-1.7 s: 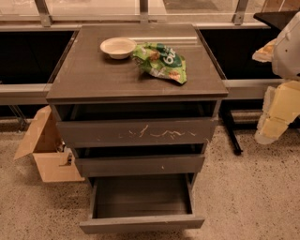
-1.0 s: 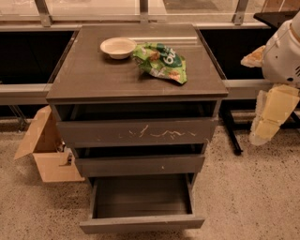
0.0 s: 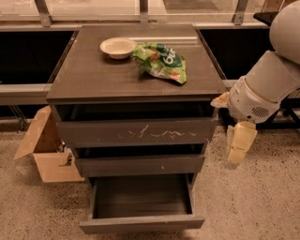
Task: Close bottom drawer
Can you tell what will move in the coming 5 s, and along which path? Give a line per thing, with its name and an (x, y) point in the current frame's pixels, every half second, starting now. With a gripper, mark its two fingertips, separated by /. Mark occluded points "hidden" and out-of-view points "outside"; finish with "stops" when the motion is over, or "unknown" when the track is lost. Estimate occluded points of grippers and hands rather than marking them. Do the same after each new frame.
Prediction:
robot gripper with yellow fingers: (211, 104)/(230, 167) (207, 109)/(227, 171) (195, 124)/(219, 184) (182, 143)/(210, 198) (176, 153)/(204, 205) (172, 162)/(199, 212) (169, 173)/(197, 223) (165, 187)/(193, 235) (164, 198)/(189, 238) (163, 200)/(189, 238) (161, 203)/(189, 238)

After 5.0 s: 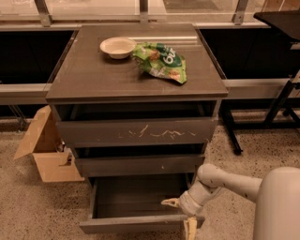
gray wooden drawer: (142, 204) (142, 204) (142, 204) (142, 204) (142, 204) (142, 204) (142, 204) (142, 200) (142, 192) (142, 186) (142, 186)
robot gripper with yellow fingers: (161, 203)/(189, 238) (162, 211)/(183, 238) (164, 220)/(175, 235) (167, 227)/(169, 231) (165, 229)/(168, 232) (164, 229)/(167, 233) (164, 229)/(167, 232) (162, 221)/(171, 236) (159, 207)/(176, 238) (158, 198)/(176, 236) (157, 194)/(175, 232)

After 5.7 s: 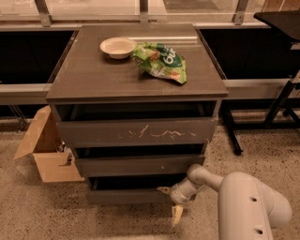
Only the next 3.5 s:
robot gripper with yellow fingers: (157, 188)/(174, 225) (158, 186)/(172, 220) (157, 194)/(169, 219) (160, 198)/(167, 213) (163, 203)/(165, 206) (165, 197)/(168, 209) (167, 190)/(174, 216) (168, 185)/(179, 222)

